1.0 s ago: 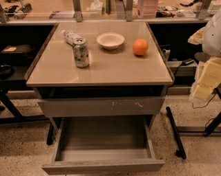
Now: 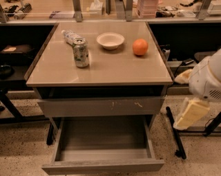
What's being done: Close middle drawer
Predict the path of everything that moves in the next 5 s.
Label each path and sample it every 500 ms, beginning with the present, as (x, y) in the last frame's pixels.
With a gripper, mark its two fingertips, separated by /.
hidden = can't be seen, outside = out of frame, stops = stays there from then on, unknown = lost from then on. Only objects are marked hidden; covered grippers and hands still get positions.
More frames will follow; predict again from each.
robot gripper: (175, 80)/(175, 128) (164, 117)/(164, 134) (161, 132)/(161, 138) (159, 140)/(159, 143) (155, 150)/(155, 153) (151, 157)/(151, 161) (149, 160)/(149, 163) (144, 163)/(144, 166) (136, 167)/(136, 171) (131, 170)/(131, 174) (129, 172)/(129, 175)

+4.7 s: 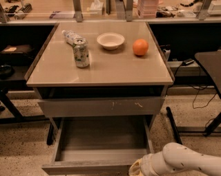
gray wooden drawer: (103, 144) (103, 144) (103, 143) (103, 142) (103, 140) (103, 133) (103, 130) (103, 128) (103, 127) (103, 126) (103, 122)
robot gripper: (129, 172)/(130, 175) (128, 172)/(129, 175) (128, 170)/(130, 175) (128, 165)/(131, 175) (128, 161)/(133, 175) (129, 155)/(129, 174) (127, 151)/(127, 161) (127, 147)/(127, 150) (127, 147)/(127, 150) (126, 144)/(127, 152) (127, 135)/(128, 161)

